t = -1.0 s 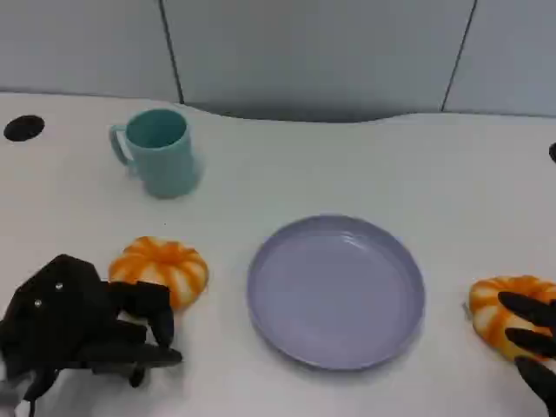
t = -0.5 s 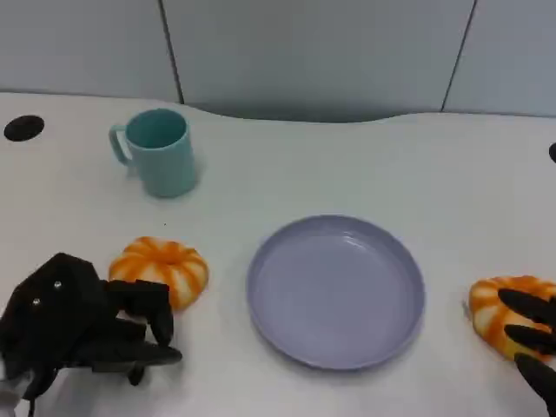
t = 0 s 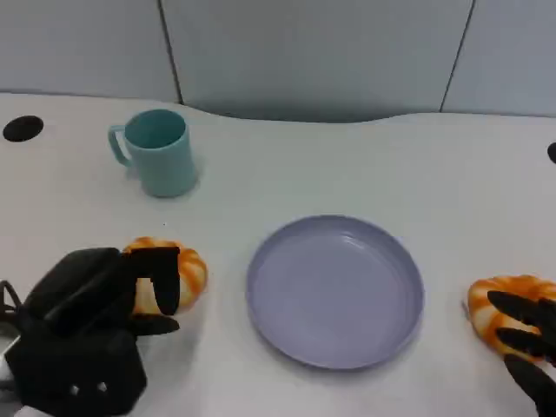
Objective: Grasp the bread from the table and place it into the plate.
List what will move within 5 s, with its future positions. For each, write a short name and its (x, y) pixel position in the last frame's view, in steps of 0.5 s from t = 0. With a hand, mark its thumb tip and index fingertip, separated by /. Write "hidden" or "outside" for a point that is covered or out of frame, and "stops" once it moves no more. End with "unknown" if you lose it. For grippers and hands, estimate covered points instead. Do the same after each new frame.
orange striped bread: (159, 274) (159, 274) (160, 273) (158, 271) (153, 256) (150, 248) (148, 245) (150, 235) (170, 225) (232, 230) (303, 243)
left robot hand: (178, 326)/(169, 313) (167, 312)/(184, 279) (152, 300)/(191, 257) (148, 292)/(196, 255) (145, 278)/(185, 241) (156, 275)/(184, 236) (175, 270)/(187, 238) (183, 253)/(182, 221) (204, 237)/(198, 205) (262, 243)/(260, 211) (327, 265)/(334, 235)

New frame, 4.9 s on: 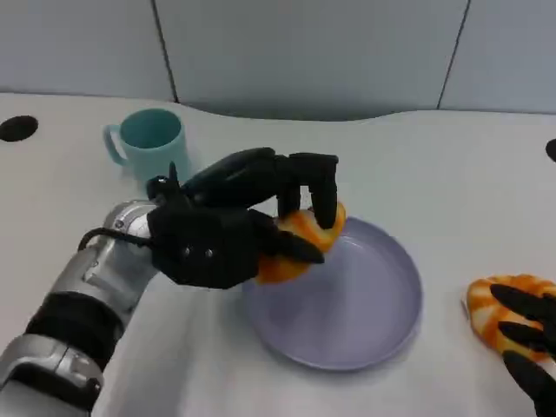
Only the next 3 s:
orange striped bread: (298, 242) (324, 248) (329, 316) stops
left robot hand: (323, 259)/(327, 227) (341, 291)/(361, 266) (316, 300)/(403, 254) (246, 289)/(318, 225) (176, 278)/(233, 197) (158, 312)/(190, 253) (155, 357)/(156, 331)

